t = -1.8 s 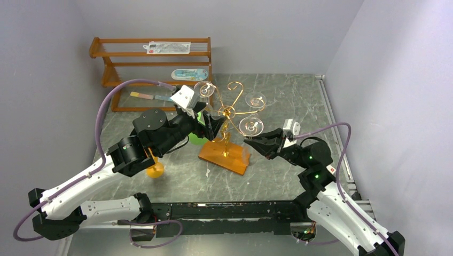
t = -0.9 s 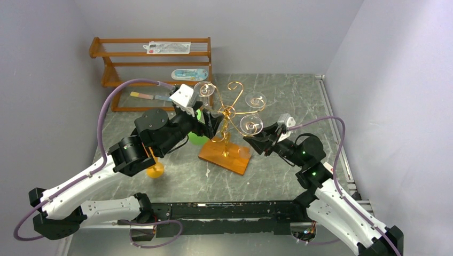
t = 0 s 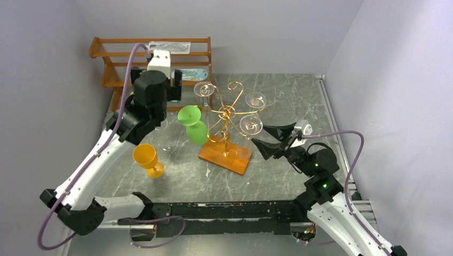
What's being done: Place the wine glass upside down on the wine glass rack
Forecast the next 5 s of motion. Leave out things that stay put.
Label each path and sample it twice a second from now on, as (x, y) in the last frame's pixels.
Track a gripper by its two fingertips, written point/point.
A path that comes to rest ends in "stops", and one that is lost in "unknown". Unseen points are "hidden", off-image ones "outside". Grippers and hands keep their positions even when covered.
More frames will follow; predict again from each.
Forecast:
clear wine glass: (163, 133) (163, 133) (163, 133) (163, 133) (161, 128) (157, 107) (162, 71) (172, 46) (187, 45) (185, 51) (185, 56)
robot's left gripper: (145, 80)/(172, 82) (147, 94)/(163, 92) (156, 112)/(168, 109) (162, 122)/(170, 120) (166, 123)/(167, 123) (154, 93)/(155, 93) (145, 63)/(146, 63) (161, 54)/(161, 54) (167, 54)/(167, 54) (162, 64)/(162, 65) (162, 69)/(162, 69)
robot's right gripper: (252, 137)/(263, 126) (273, 125)/(285, 123) (285, 123)/(297, 128) (286, 125)/(297, 130) (287, 124)/(298, 130) (293, 110)/(304, 117) (279, 88)/(291, 90) (240, 62)/(246, 61) (197, 66)/(199, 64) (194, 49)/(195, 48) (193, 45)/(193, 45)

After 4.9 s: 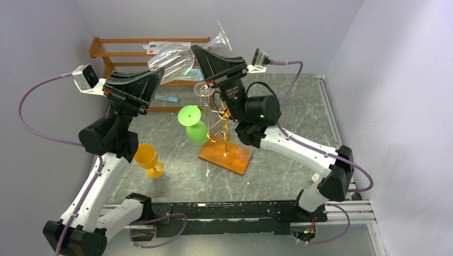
clear wine glass: (185, 56) (183, 59) (210, 67) (234, 91) (229, 126) (232, 148) (235, 152) (233, 150) (232, 147) stops
robot's left gripper: (163, 69)/(162, 69) (162, 67)/(159, 79) (158, 68)/(162, 81) (168, 81)/(179, 97) (172, 83)/(184, 98) (176, 83)/(188, 95) (180, 87)/(191, 96) (182, 91)/(193, 98) stops
robot's right gripper: (193, 46)/(193, 45) (192, 48)/(192, 48) (223, 51)/(223, 51) (244, 75)/(245, 75) (223, 122)/(223, 121) (229, 144)/(229, 144) (231, 145)/(231, 144) (231, 140)/(231, 140) (229, 138)/(230, 137) (226, 144)/(226, 143) (226, 141)/(227, 140)

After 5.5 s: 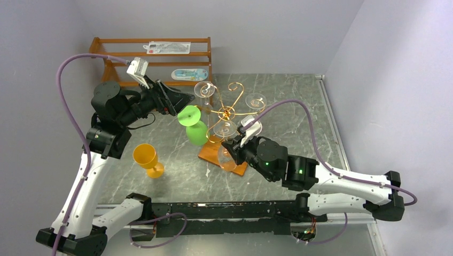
clear wine glass: (226, 148) (222, 146) (220, 146) (219, 145) (216, 153) stops
robot's left gripper: (180, 91)/(193, 96) (179, 90)/(193, 95) (179, 90)/(193, 95) (179, 90)/(193, 95) (179, 91)/(192, 96) (179, 91)/(192, 96) (174, 93)/(189, 96) (151, 98)/(172, 100) (138, 130)/(158, 128) (145, 151)/(158, 148) (151, 152)/(158, 150)
robot's right gripper: (224, 141)/(225, 140) (219, 139)/(220, 139) (217, 139)/(217, 139) (215, 138)/(215, 138) (212, 148)/(212, 147) (213, 148)/(214, 148) (216, 146)/(216, 145) (219, 150)/(226, 142) (231, 162)/(237, 148) (240, 156)/(245, 140) (227, 153)/(231, 140)

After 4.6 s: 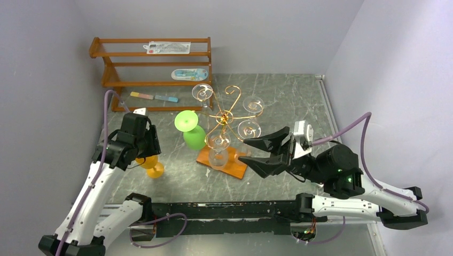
orange plastic goblet: (149, 160) (149, 160) (129, 129) (108, 94) (128, 71) (134, 74) (141, 78) (152, 78) (160, 81) (153, 92) (150, 104)
robot's left gripper: (146, 151)/(158, 148) (153, 152)/(158, 151) (151, 135)/(152, 134) (112, 96)/(112, 96) (126, 81)/(126, 81) (129, 91)/(130, 92) (138, 98)/(138, 98) (139, 87)/(151, 102) (121, 110)/(140, 116) (89, 122)/(103, 122) (138, 99)/(140, 104)
robot's right gripper: (239, 156)/(243, 140) (227, 152)/(232, 139) (219, 148)/(224, 134) (199, 122)/(206, 112) (172, 87)/(184, 84) (154, 69)/(162, 70) (161, 63)/(162, 63) (172, 62)/(172, 61) (174, 70)/(174, 70) (152, 91)/(153, 90) (146, 105)/(146, 104)

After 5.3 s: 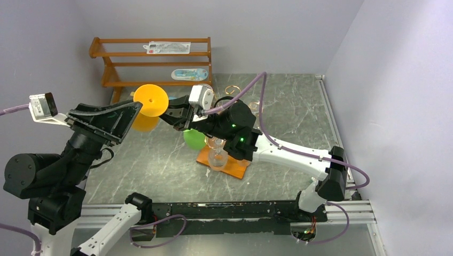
orange plastic goblet: (148, 110) (146, 102) (144, 93) (156, 71) (193, 58) (216, 62) (222, 77) (222, 88) (219, 94) (221, 99) (228, 103)
robot's left gripper: (139, 98)/(141, 100) (146, 99)/(146, 99) (139, 88)/(139, 88) (157, 66)/(158, 66) (207, 51)/(207, 51) (223, 57)/(223, 57) (223, 70)/(223, 70) (224, 78)/(224, 78) (219, 81)/(219, 81) (222, 87)/(222, 86) (230, 91)/(230, 91)
robot's right gripper: (146, 104)/(146, 103) (146, 104)/(146, 103) (149, 126)/(155, 104) (189, 126)/(199, 101) (223, 132)/(234, 110) (230, 136)/(240, 115) (232, 137)/(240, 117) stops

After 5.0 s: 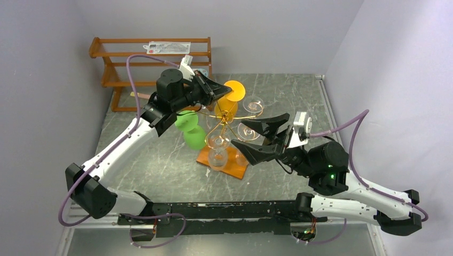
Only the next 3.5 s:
orange plastic goblet: (229, 103) (231, 95) (225, 94) (222, 97) (227, 102) stops
robot's left gripper: (231, 90)/(231, 90) (238, 82)/(238, 82) (232, 81)/(232, 81) (224, 81)/(226, 81) (218, 81)/(222, 79) (175, 78)/(195, 76) (126, 117)/(152, 114) (106, 121)/(134, 116)
robot's right gripper: (233, 139)/(242, 120) (232, 139)/(242, 120) (233, 139)/(242, 120) (231, 139)/(240, 120) (231, 139)/(240, 120) (249, 119)/(264, 107) (294, 107)/(320, 110) (302, 111)/(329, 116)

